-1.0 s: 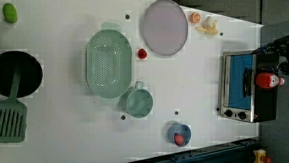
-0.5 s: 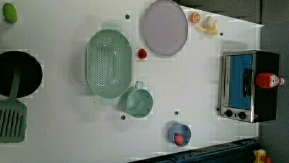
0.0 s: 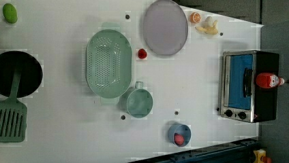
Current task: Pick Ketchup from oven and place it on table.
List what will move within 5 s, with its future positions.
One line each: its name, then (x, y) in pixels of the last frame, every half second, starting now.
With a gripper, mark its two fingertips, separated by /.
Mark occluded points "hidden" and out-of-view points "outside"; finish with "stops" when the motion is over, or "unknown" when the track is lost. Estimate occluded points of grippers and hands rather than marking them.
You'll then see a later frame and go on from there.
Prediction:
red ketchup bottle: (269, 81) (269, 81) (269, 81) (270, 80) (275, 78) (287, 72) (269, 54) (222, 70) (206, 80) (194, 85) (190, 87)
black robot gripper: outside outside outside (271, 70)/(271, 90) (272, 69)/(275, 86) outside (261, 49)/(271, 61) (211, 71)/(224, 82) (199, 76)/(211, 88) (198, 68)/(209, 84) (217, 62)/(229, 81)

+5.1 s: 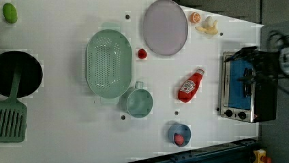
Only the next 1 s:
black robot gripper: (224, 61)/(237, 80) (244, 60)/(256, 80) (262, 59)/(275, 81)

